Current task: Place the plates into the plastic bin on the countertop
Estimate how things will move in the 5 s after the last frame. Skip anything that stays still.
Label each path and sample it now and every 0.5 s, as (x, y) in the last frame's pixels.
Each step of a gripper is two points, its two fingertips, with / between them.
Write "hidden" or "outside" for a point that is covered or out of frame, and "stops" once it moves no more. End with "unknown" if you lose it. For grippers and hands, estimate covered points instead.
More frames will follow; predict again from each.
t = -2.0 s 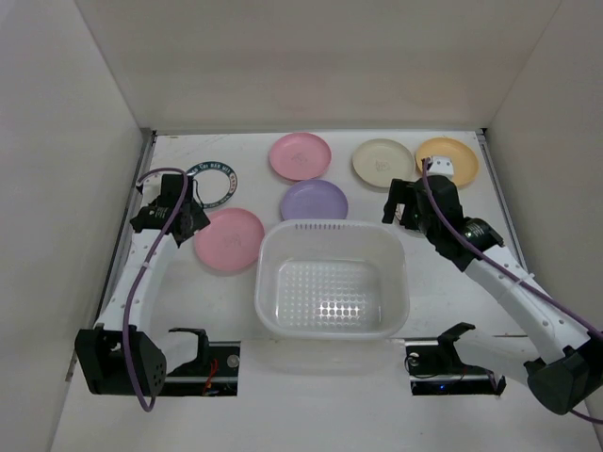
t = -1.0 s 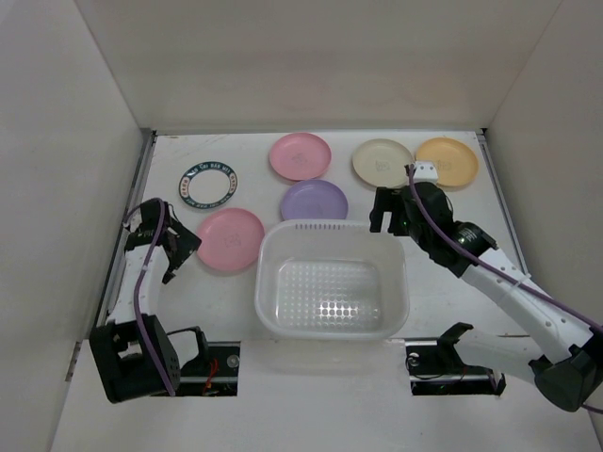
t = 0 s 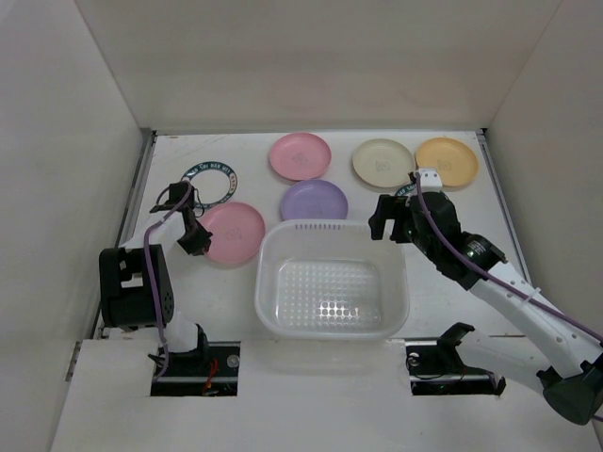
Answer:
pink plate: (232, 233) (226, 187) (313, 236) (338, 281) (341, 295) stops
white plate with green rim: (208, 185) hidden (208, 185) (208, 185) (208, 185) (208, 185) (208, 185) (208, 185) (209, 181) (254, 150) (318, 213)
robot's left gripper: (203, 252)/(205, 251) (176, 216)/(178, 214) (287, 234)/(290, 234) (306, 265)/(308, 266) (298, 275)/(318, 280) (190, 192)/(212, 174) (203, 222)/(210, 203) (204, 223)/(206, 206) (204, 203)/(204, 201) (216, 168)/(216, 167) (298, 237)/(299, 237)
robot's right gripper: (370, 219)/(404, 218) (376, 213)/(410, 214) (385, 209)/(419, 212) (400, 210)/(435, 216) (405, 211)/(440, 219) (404, 211)/(439, 218) (394, 214)/(428, 219) (395, 213)/(429, 217) (395, 213)/(430, 217) (401, 205)/(435, 210) (399, 196)/(434, 201)

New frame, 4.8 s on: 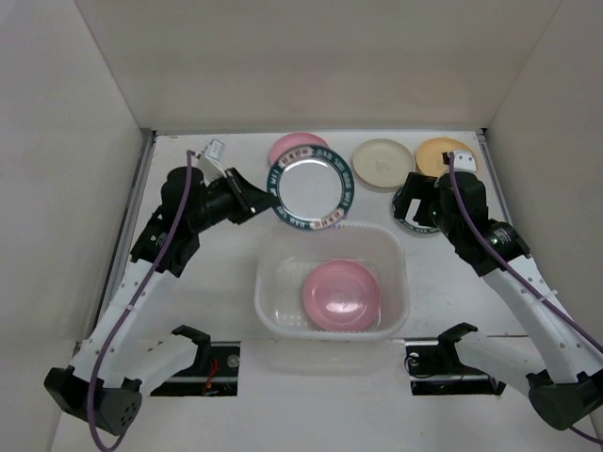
white plate with green rim: (310, 187) (335, 271) (341, 293) stops
purple plate: hidden (314, 206) (314, 206) (314, 206) (314, 206) (314, 206) (314, 206) (314, 206) (302, 200) (272, 180) (311, 182)
robot's left gripper: (277, 198)/(278, 198) (316, 273)/(317, 273) (304, 285)/(320, 287) (252, 185)/(281, 180) (252, 221)/(273, 213) (268, 212)/(287, 204) (275, 194)/(293, 188) (273, 199)/(288, 197) (287, 204)/(290, 204) (243, 178)/(245, 178) (267, 167)/(269, 167)
robot's right gripper: (397, 199)/(432, 204) (419, 190)/(454, 198) (425, 196)/(461, 206) (421, 196)/(457, 206) (415, 197)/(450, 206) (411, 200)/(445, 209) (403, 196)/(436, 204) (400, 184)/(433, 193) (399, 184)/(432, 192) stops

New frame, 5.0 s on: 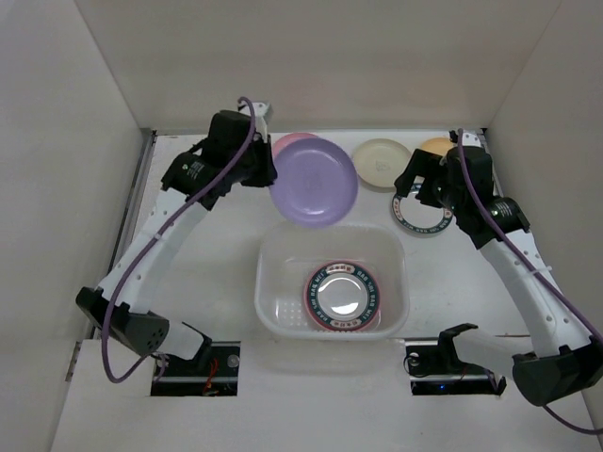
purple plate: (313, 182) (336, 281) (343, 294) (343, 294) (343, 294) (343, 294) (343, 294) (343, 294) (343, 294) (343, 294) hidden
pink plate: (300, 156) (300, 156) (300, 156) (300, 156) (300, 156) (300, 156) (305, 158) (295, 125) (322, 200) (342, 285) (341, 294)
robot's left gripper: (273, 173)/(275, 173) (304, 260)/(306, 260) (306, 268)/(322, 276) (254, 163)/(281, 156) (253, 176)/(270, 166) (260, 169)/(275, 158) (280, 166)/(282, 165) (255, 147)/(256, 146) (311, 205)/(313, 205) (308, 270)/(310, 270) (296, 278)/(307, 281)
robot's right gripper: (397, 181)/(430, 189) (408, 185)/(441, 194) (406, 193)/(440, 202) (399, 205)/(431, 212) (400, 202)/(432, 212) (397, 199)/(427, 210) (398, 195)/(429, 206) (404, 198)/(435, 208) (408, 213)/(438, 222) (425, 211)/(455, 226) (436, 216)/(460, 239)

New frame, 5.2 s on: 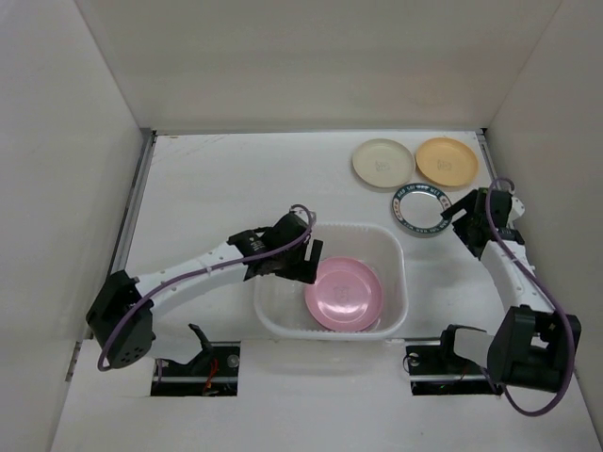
white plate with green rim: (422, 208) (421, 207) (418, 203) (418, 203) (387, 191) (346, 265) (346, 290) stops
robot's left gripper: (288, 269)/(314, 276) (272, 224)/(308, 229) (249, 222)/(286, 223) (244, 224)/(280, 225) (213, 220)/(249, 212) (211, 223)/(246, 214) (212, 225)/(247, 216) (214, 226)/(249, 217) (210, 229)/(245, 219) (203, 231)/(238, 218) (198, 229)/(232, 215)
robot's right gripper: (446, 215)/(466, 240) (441, 221)/(449, 243) (433, 221)/(433, 224) (439, 222)/(439, 222) (404, 205)/(404, 205) (372, 265)/(372, 265) (367, 280)/(380, 279) (376, 232)/(401, 232) (433, 186)/(449, 203) (445, 176)/(453, 196) (447, 178)/(449, 190)

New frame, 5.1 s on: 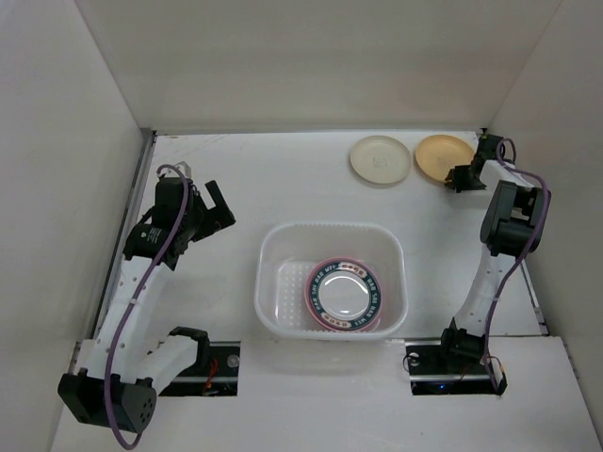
orange plate: (446, 158) (451, 147) (395, 182) (337, 229) (346, 263) (351, 291) stops
cream plate: (381, 160) (381, 160) (381, 160) (381, 160) (381, 160) (381, 160) (381, 160) (381, 160) (381, 159) (380, 149) (361, 132)
robot's left gripper: (197, 229)/(231, 214) (195, 230)/(229, 216) (205, 233)/(240, 222) (216, 229)/(250, 220) (218, 229)/(252, 220) (218, 229)/(253, 221) (216, 229)/(250, 220) (207, 233)/(241, 222) (199, 236)/(233, 222) (193, 242)/(227, 227) (195, 242)/(229, 228)
robot's right gripper: (447, 182)/(447, 186) (452, 178)/(452, 178) (380, 190)/(380, 190) (372, 234)/(372, 234) (368, 269)/(369, 269) (364, 253)/(388, 246) (406, 180)/(426, 192) (406, 167)/(419, 182) (404, 172)/(410, 181) (400, 175)/(400, 175) (389, 145)/(389, 145)

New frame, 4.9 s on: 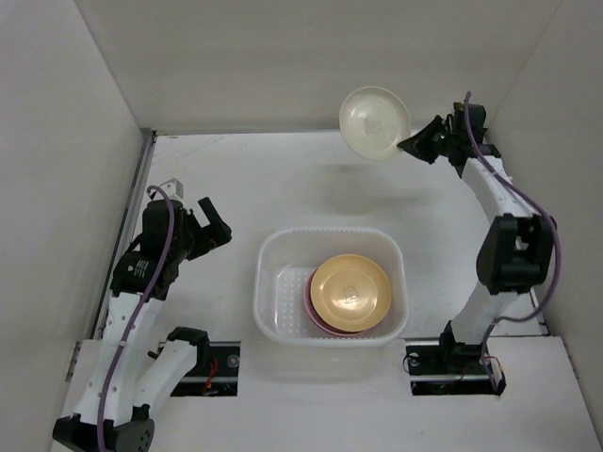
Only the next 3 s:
cream plate: (375, 122) (339, 208) (340, 277) (351, 291) stops
robot's left gripper: (194, 242)/(228, 228) (200, 237)/(234, 224) (211, 236)/(244, 224) (210, 237)/(244, 225) (197, 243)/(232, 229) (188, 247)/(222, 231) (186, 248)/(220, 231)
robot's right gripper: (399, 146)/(399, 146) (365, 236)/(365, 236) (376, 281)/(376, 281) (364, 249)/(399, 244) (413, 196)/(453, 200) (423, 213)/(459, 222) (425, 210)/(461, 219)

